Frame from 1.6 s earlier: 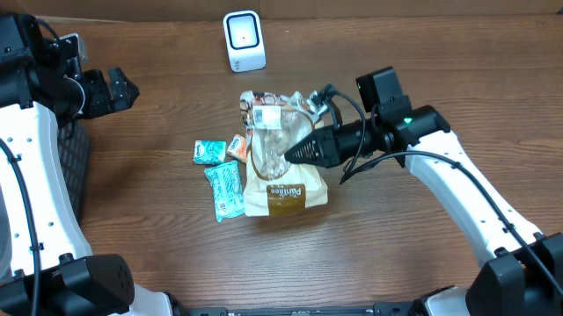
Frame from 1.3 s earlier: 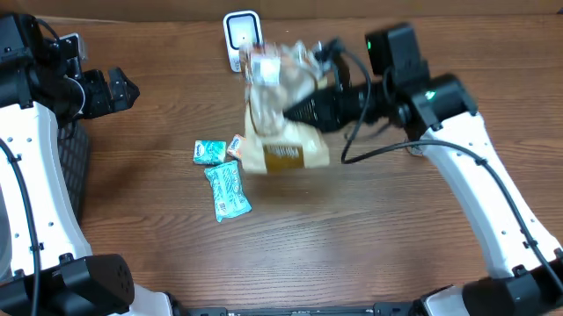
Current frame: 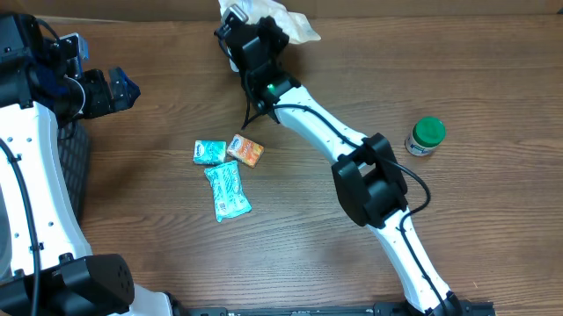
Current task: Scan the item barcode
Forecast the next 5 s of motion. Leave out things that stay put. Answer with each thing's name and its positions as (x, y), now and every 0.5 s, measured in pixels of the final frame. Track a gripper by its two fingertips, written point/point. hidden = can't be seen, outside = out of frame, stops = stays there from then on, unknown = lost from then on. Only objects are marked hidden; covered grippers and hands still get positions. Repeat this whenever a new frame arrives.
beige and brown snack pouch: (267, 21) (271, 21) (274, 22) (300, 19) (349, 81) (396, 160) (436, 158) (454, 158) stops
robot's right gripper: (271, 26)/(271, 26) (272, 36)/(272, 36) (275, 30)/(275, 30) (293, 9)/(293, 9) (365, 102)/(365, 102) (401, 146)/(401, 146) (453, 143)/(453, 143) (465, 146)/(465, 146) (458, 140)/(470, 142) (437, 136)/(472, 143) (416, 89)/(454, 102)

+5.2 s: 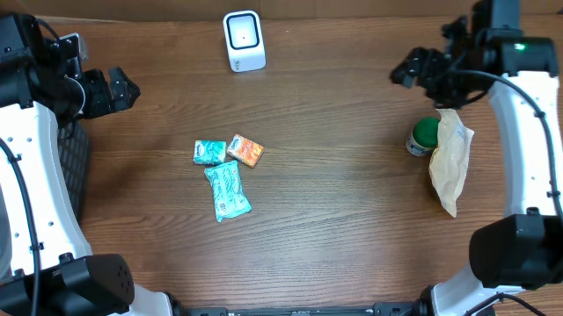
orange tissue pack: (245, 150) (245, 150) (245, 150) (245, 151) (257, 153) (279, 155) (293, 157) (291, 157) (289, 158) (286, 156) (285, 154)
robot's right gripper: (391, 82)/(421, 94) (307, 101)/(332, 104) (247, 134)/(265, 134) (252, 148)/(264, 145) (263, 154)/(263, 154) (298, 139)/(298, 139) (295, 164)/(309, 164) (300, 149)/(307, 149) (295, 162)/(301, 163) (290, 146)/(295, 144) (291, 147)/(306, 148)

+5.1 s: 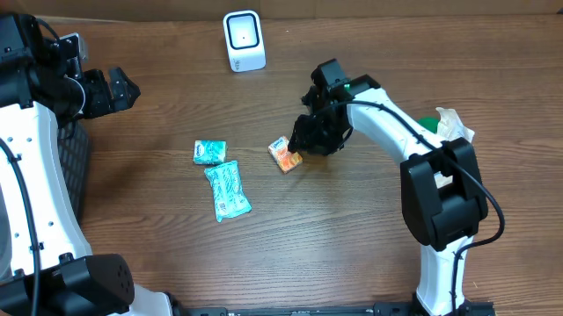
orange tissue pack: (285, 154) (285, 154) (283, 155) (289, 122) (288, 91) (287, 77) (286, 66) (292, 66) (300, 69) hidden (244, 12)
robot's right gripper: (292, 150)/(307, 152) (295, 161)/(306, 162) (296, 164)/(296, 164) (302, 130)/(302, 130) (303, 105)/(303, 105) (302, 97)/(302, 97) (302, 82)/(302, 82) (303, 106)/(303, 106) (317, 97)/(317, 97) (271, 2)/(271, 2) (255, 18)/(255, 18)

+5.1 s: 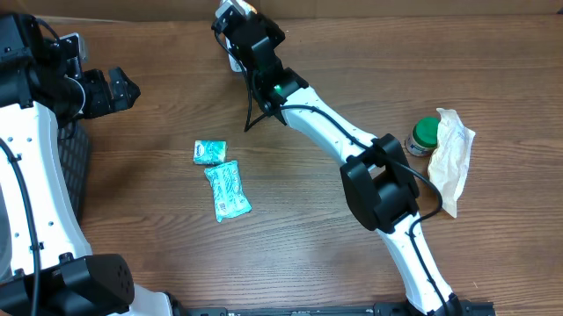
orange tissue pack: (244, 12) (243, 16) (243, 20) hidden (278, 58) (352, 133) (371, 143) (377, 147) stops
robot's right gripper: (253, 19)/(253, 19) (253, 37)/(253, 37) (257, 29)/(257, 29) (259, 40)/(259, 40) (321, 78)/(321, 78) (370, 144)/(370, 144) (383, 145)/(384, 145) (376, 136)/(402, 136) (330, 109)/(355, 111) (256, 157)/(273, 155) (217, 169)/(231, 164)

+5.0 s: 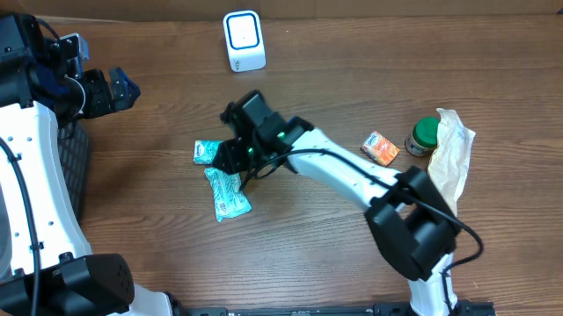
long teal wipes packet: (227, 190) (230, 189) (285, 183) (289, 182) (289, 182) (284, 177) (276, 162) (273, 156) (267, 157) (265, 157) (288, 114)
robot's right gripper: (217, 169)/(231, 164) (220, 184)/(234, 179) (265, 173)/(290, 173) (296, 144)/(319, 133) (297, 170)/(311, 158) (302, 172)/(303, 171) (295, 154)/(295, 154) (290, 150)/(311, 153) (274, 157)/(286, 159) (277, 158)/(278, 158) (302, 117)/(302, 117)

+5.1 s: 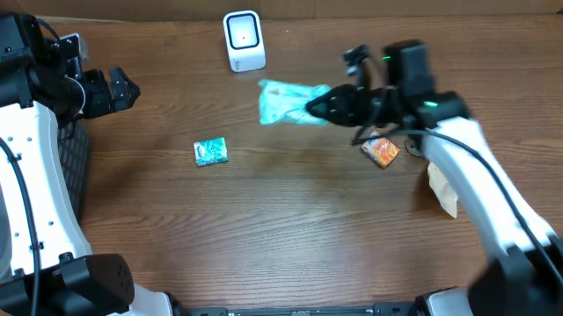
long teal wipes packet: (294, 103) (308, 109) (302, 95) (284, 70) (265, 43) (245, 16) (256, 13) (251, 16) (251, 20) hidden (322, 123)
robot's right gripper: (315, 110)/(315, 110) (329, 117)/(329, 117) (325, 114)/(325, 114) (284, 20)/(285, 20) (262, 8)/(262, 8) (256, 18)/(256, 18) (261, 14)/(261, 14) (258, 15)/(258, 15) (260, 23)/(260, 23) (288, 42)/(288, 42) (353, 129)/(353, 129)

